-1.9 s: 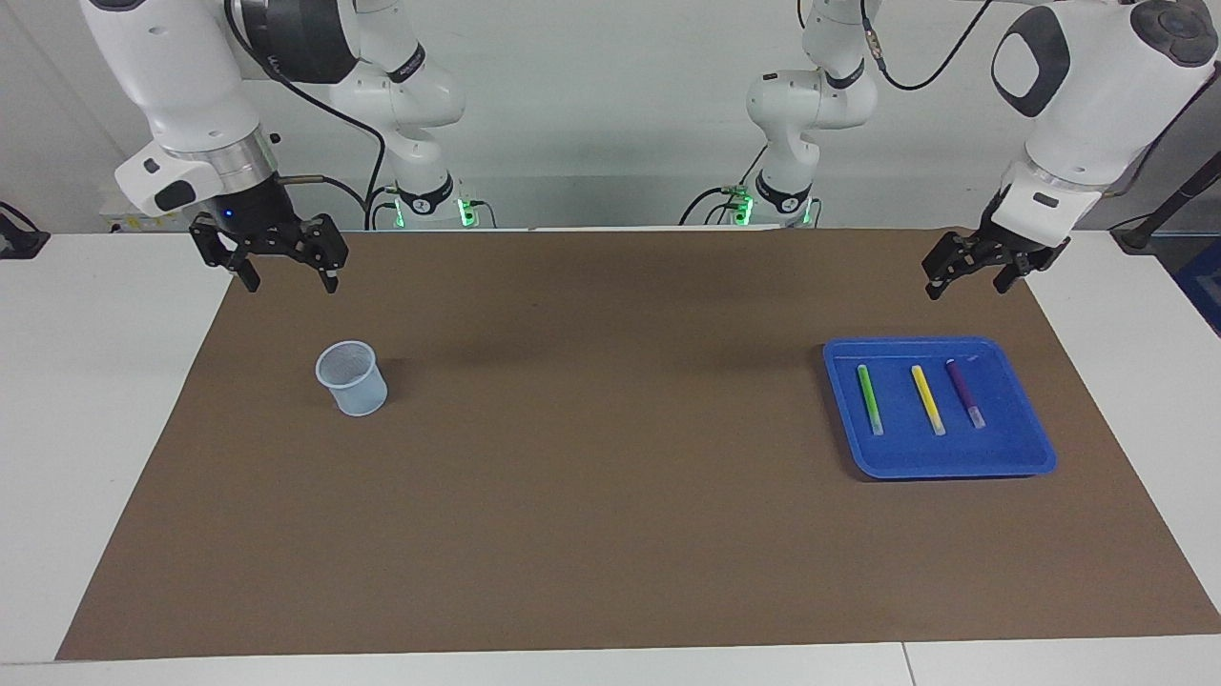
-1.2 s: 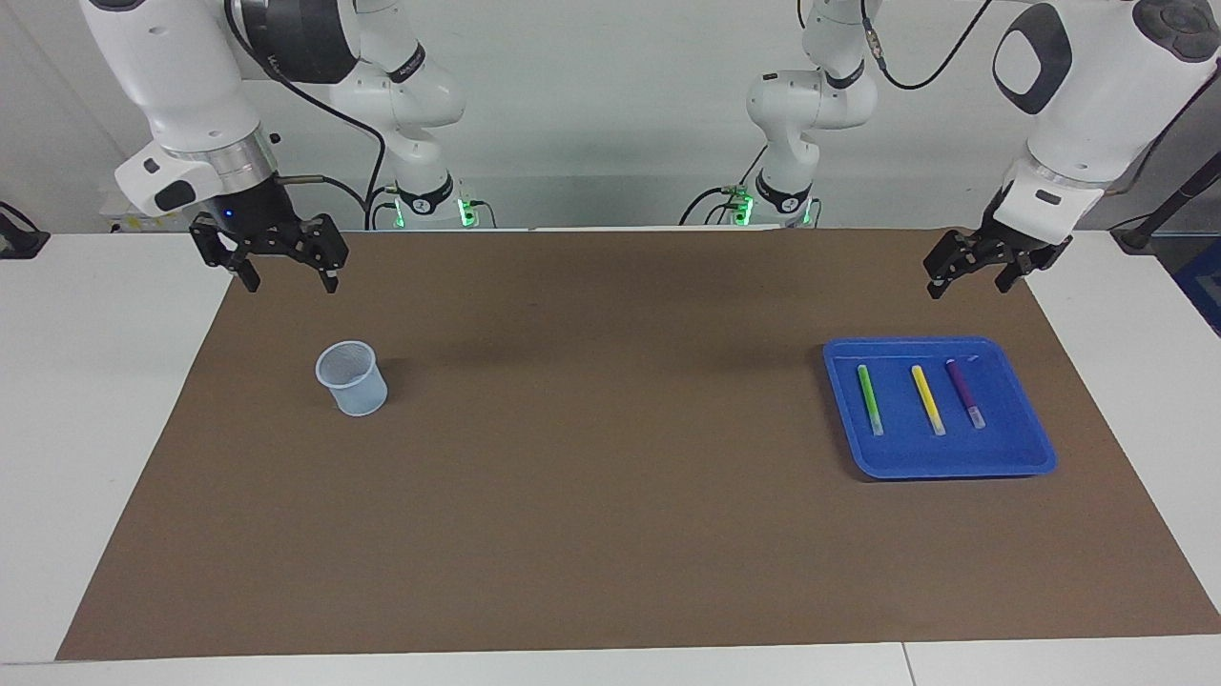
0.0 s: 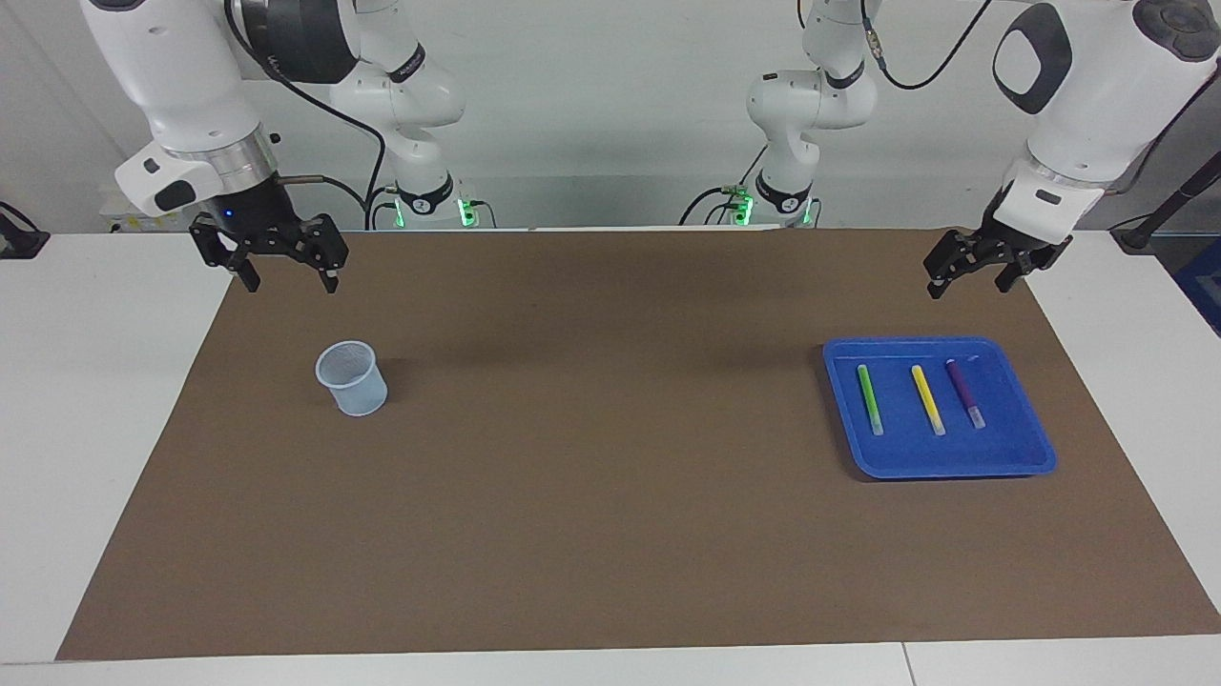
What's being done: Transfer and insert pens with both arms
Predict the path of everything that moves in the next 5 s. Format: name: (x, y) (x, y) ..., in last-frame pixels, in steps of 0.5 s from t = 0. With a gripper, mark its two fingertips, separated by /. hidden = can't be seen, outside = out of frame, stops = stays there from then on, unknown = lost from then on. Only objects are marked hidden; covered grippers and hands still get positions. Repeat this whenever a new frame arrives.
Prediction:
robot's left gripper: (938, 293)/(1001, 286) (941, 293)/(1004, 286) (947, 294)/(1010, 286) (950, 298)/(1014, 291) (938, 313)/(999, 306) (920, 334)/(979, 327) (905, 353)/(962, 347) (895, 372)/(950, 366) (884, 396)/(938, 390) (874, 418)/(927, 413) (866, 428)/(916, 424)

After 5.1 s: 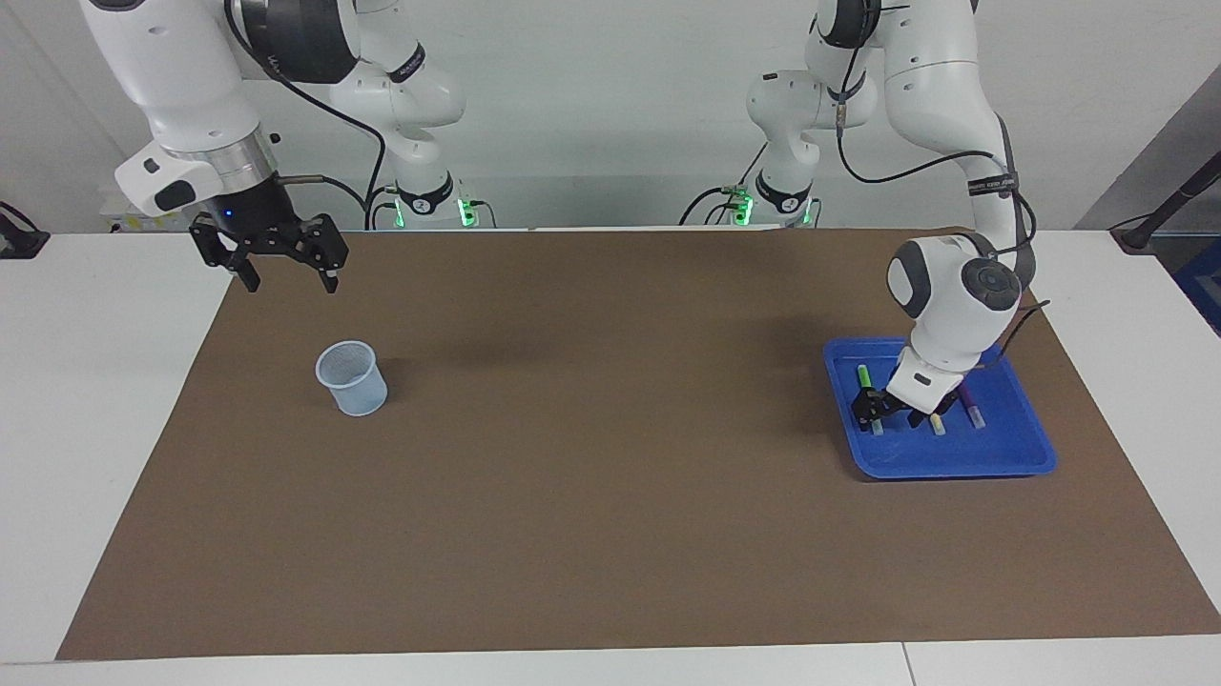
green pen: (870, 400) (870, 400) (870, 400) (870, 400) (869, 400) (871, 399) (881, 393) (890, 375) (893, 343) (875, 327) (844, 319)
robot's left gripper: (865, 429)/(912, 425) (855, 425)/(900, 425) (860, 427)/(890, 428) (871, 431)/(882, 431) (872, 431)/(880, 432) (873, 434)/(882, 434) (885, 431)/(894, 431) (900, 407)/(909, 406) (916, 376)/(922, 372) (912, 353)/(916, 347) (884, 337)/(883, 329)
robot's right gripper: (258, 287)/(331, 288) (258, 287)/(331, 288) (258, 287)/(331, 288) (258, 287)/(331, 288) (258, 287)/(331, 288) (258, 287)/(331, 288) (258, 287)/(331, 288) (258, 287)/(331, 288) (262, 286)/(334, 287) (291, 279)/(363, 277) (342, 277)/(412, 264)

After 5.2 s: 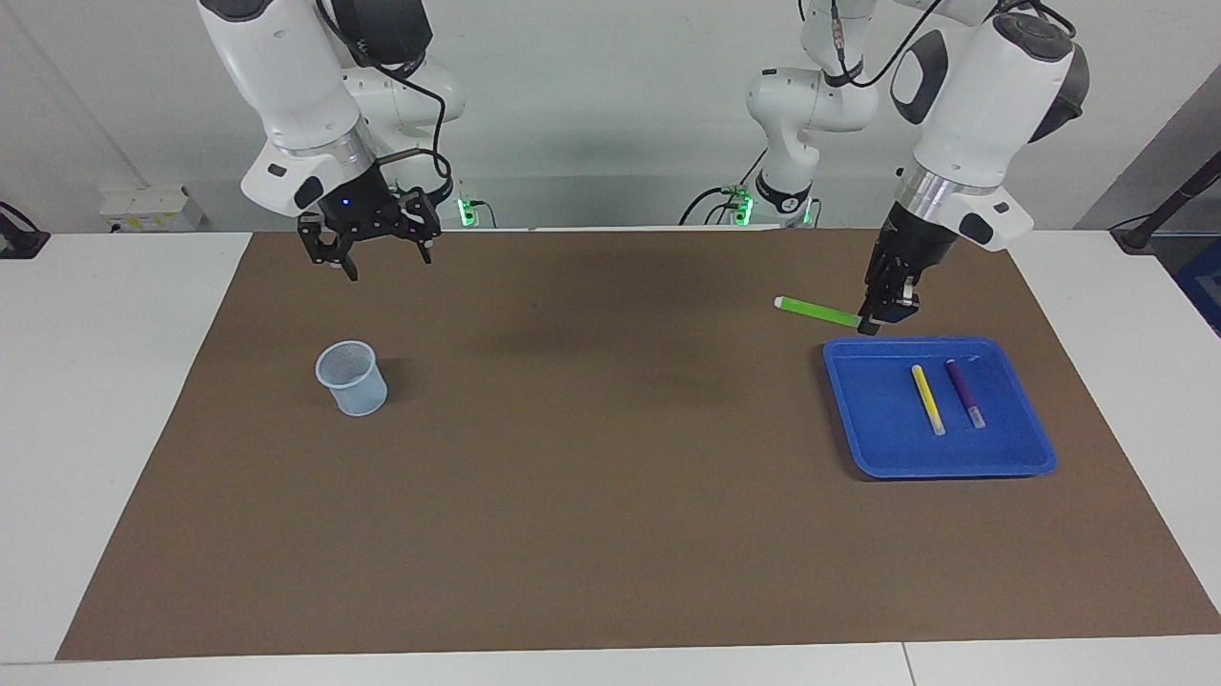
green pen: (828, 314) (777, 306) (748, 298) stops
robot's left gripper: (866, 331)/(864, 324) (819, 320)/(816, 313) (783, 311)/(781, 304) stops
robot's right gripper: (361, 275)/(428, 259) (421, 275)/(482, 251) (506, 271)/(554, 259) (597, 269)/(633, 268) (667, 269)/(698, 273) (687, 283)/(714, 288) (706, 277)/(729, 280) (708, 284)/(726, 288) (712, 289)/(723, 291) stops

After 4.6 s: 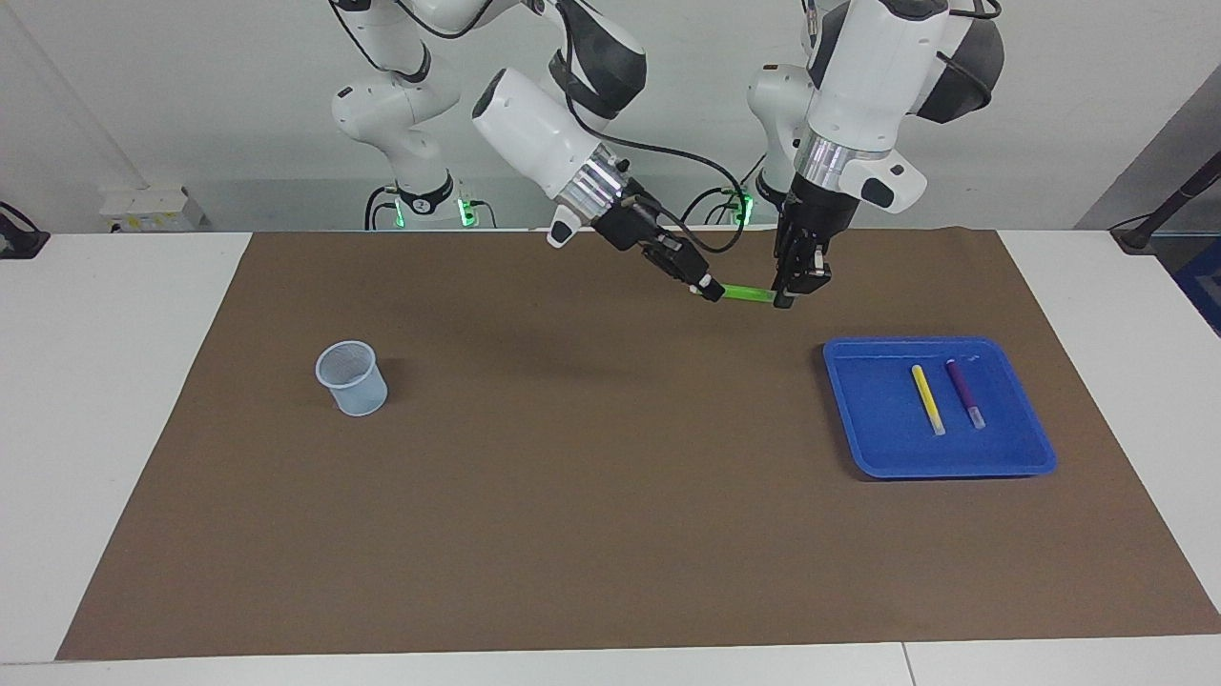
green pen: (742, 293) (742, 292) (743, 291) (747, 289) (719, 293) (628, 305) (518, 312) (407, 333) (355, 357) (353, 371) (353, 375)
robot's left gripper: (783, 306)/(780, 298) (784, 305)/(781, 298) (784, 304)/(781, 297) (787, 306)/(776, 281) (791, 307)/(784, 274) (818, 306)/(829, 280) (870, 301)/(897, 284) (909, 298)/(942, 289) (927, 329)/(962, 322) (935, 365)/(970, 358) (933, 395)/(968, 389)
robot's right gripper: (714, 295)/(721, 297) (717, 294)/(722, 295) (717, 293)/(722, 295) (718, 292)/(723, 293) (707, 296)/(715, 295) (623, 317)/(633, 314) (520, 324)/(531, 319) (398, 330)/(409, 325) (348, 367)/(357, 360) (343, 369)/(366, 354) (331, 366)/(383, 333)

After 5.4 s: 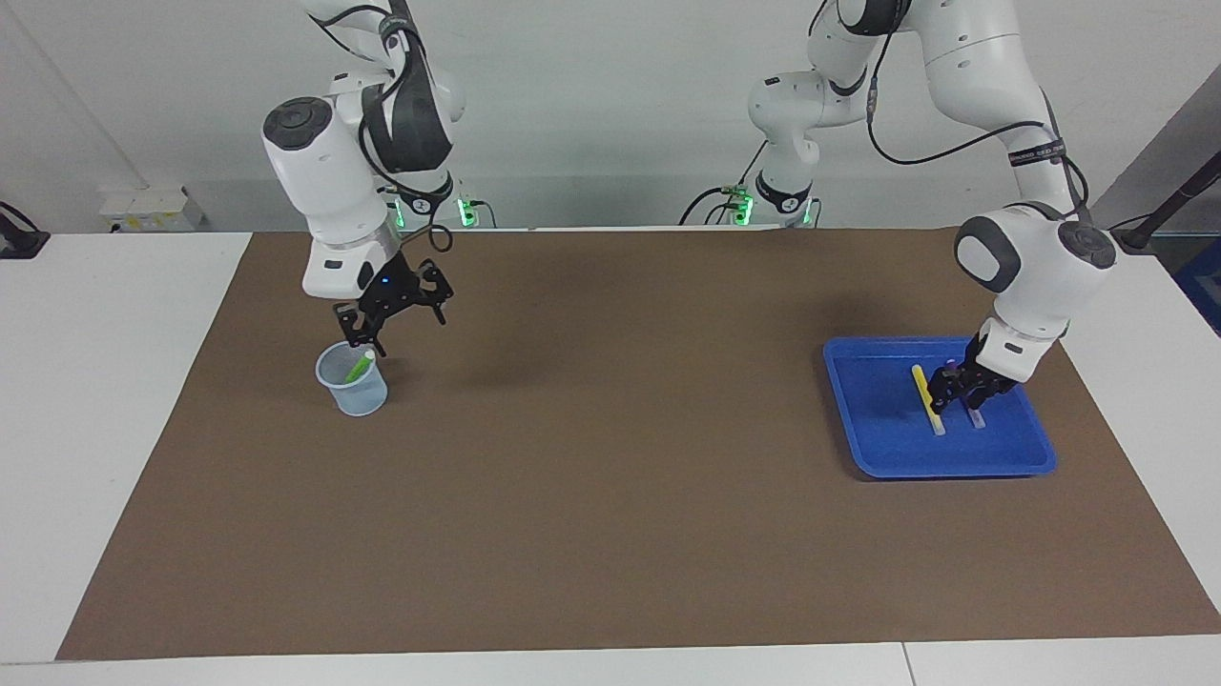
yellow pen: (929, 400) (929, 400) (929, 400) (929, 400) (929, 400) (928, 396) (932, 388) (938, 372) (932, 351) (909, 329) (872, 312)
clear pen cap: (939, 427) (939, 427) (939, 427) (939, 427) (943, 427) (942, 424) (947, 416) (959, 398) (964, 373) (949, 345) (913, 322)
robot's left gripper: (938, 412)/(973, 406) (936, 426)/(970, 420) (932, 431)/(966, 426) (926, 429)/(955, 425) (927, 426)/(951, 422) (934, 423)/(943, 422) (943, 415)/(951, 413) (951, 397)/(958, 394) (958, 374)/(962, 368) (945, 344)/(945, 338) (903, 327)/(900, 320)
robot's right gripper: (389, 352)/(444, 323) (483, 317)/(538, 300) (536, 303)/(589, 291) (549, 303)/(600, 294) (555, 301)/(605, 293) (561, 299)/(610, 292) (564, 298)/(612, 292) (568, 296)/(615, 290) (574, 295)/(621, 288) (585, 293)/(631, 287) (594, 290)/(637, 284)

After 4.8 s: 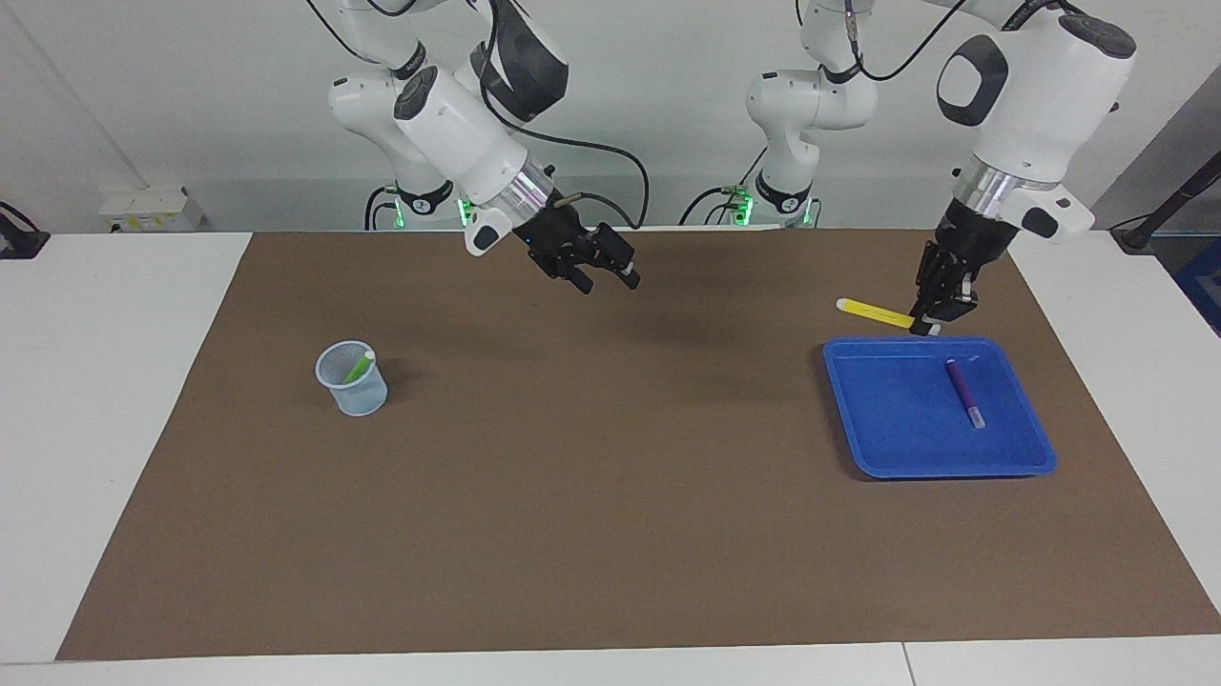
yellow pen: (887, 316) (842, 305) (792, 295) (776, 290) (776, 290) (775, 289) (773, 287) (773, 286) (773, 286) (771, 287) (762, 288)
clear pen cap: (929, 328) (882, 312) (834, 301) (816, 295) (816, 295) (815, 295) (813, 293) (813, 292) (814, 292) (811, 297) (818, 392)
robot's left gripper: (922, 332)/(919, 325) (873, 318)/(869, 310) (825, 307)/(822, 299) (809, 301)/(806, 293) (809, 301)/(806, 293) (808, 300)/(805, 292) (805, 299)/(803, 292) (806, 297)/(804, 290) (807, 297)/(804, 289) (804, 298)/(799, 286) (806, 300)/(795, 270)
robot's right gripper: (592, 290)/(636, 285) (610, 280)/(649, 276) (636, 264)/(672, 258) (679, 269)/(714, 263) (716, 269)/(750, 263) (734, 275)/(756, 271) (737, 281)/(752, 279) stops

